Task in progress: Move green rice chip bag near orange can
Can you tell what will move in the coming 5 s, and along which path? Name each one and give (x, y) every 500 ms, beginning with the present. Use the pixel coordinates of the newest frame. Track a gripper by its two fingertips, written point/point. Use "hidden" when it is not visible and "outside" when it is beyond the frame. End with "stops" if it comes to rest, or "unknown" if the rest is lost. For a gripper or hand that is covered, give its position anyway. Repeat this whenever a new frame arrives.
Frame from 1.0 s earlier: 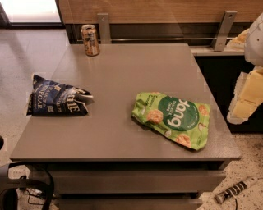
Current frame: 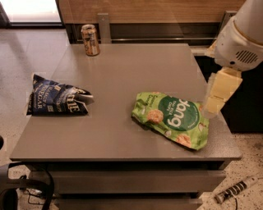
green rice chip bag: (173, 119) (173, 119) (173, 119) (170, 120) (166, 121) (164, 120) (163, 119) (164, 112) (166, 92) (162, 61) (155, 36)
robot gripper with yellow fingers: (207, 116)/(205, 54) (185, 120)/(191, 67) (174, 129)/(184, 79) (163, 133)/(174, 91) (152, 138)/(164, 103) (153, 132)/(160, 113) (153, 130)/(159, 116) (154, 123)/(159, 109) (156, 103)/(161, 91) (153, 74)/(158, 62) (146, 48)/(150, 38)

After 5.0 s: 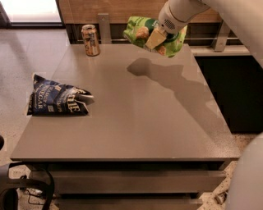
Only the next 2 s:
green rice chip bag: (155, 36) (147, 33) (139, 34) stops
robot gripper with yellow fingers: (146, 48)/(150, 38) (138, 45)/(142, 35) (130, 45)/(134, 35) stops

